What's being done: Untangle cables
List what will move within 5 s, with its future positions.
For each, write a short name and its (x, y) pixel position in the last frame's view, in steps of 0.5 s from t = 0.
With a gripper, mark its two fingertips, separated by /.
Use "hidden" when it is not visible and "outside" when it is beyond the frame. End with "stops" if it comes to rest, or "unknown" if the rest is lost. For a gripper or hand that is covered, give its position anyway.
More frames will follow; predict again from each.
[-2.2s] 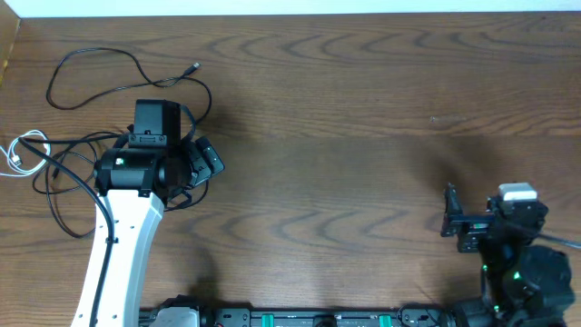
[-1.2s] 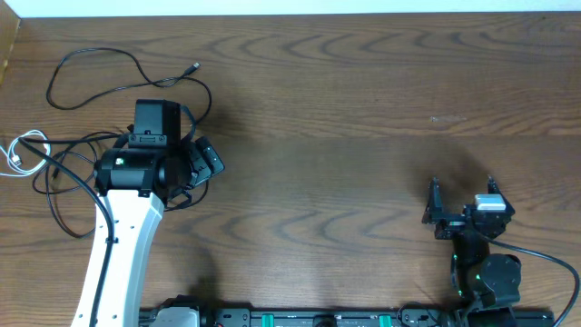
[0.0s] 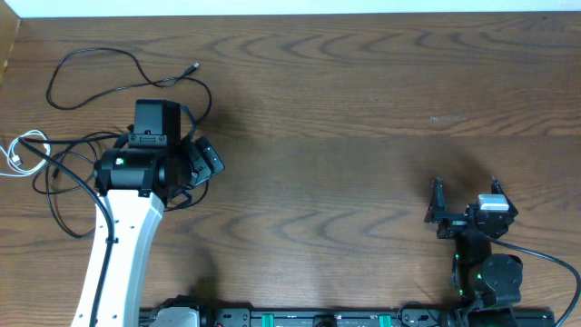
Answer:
left gripper: (133, 126)/(203, 138) (133, 126)/(203, 138) (138, 140)/(206, 151) (146, 157)/(210, 168) (153, 174)/(214, 185) (165, 196)/(219, 203) (178, 193)/(228, 193) (185, 184)/(234, 190) (184, 182)/(234, 188) (183, 179)/(233, 187) (180, 179)/(231, 186)

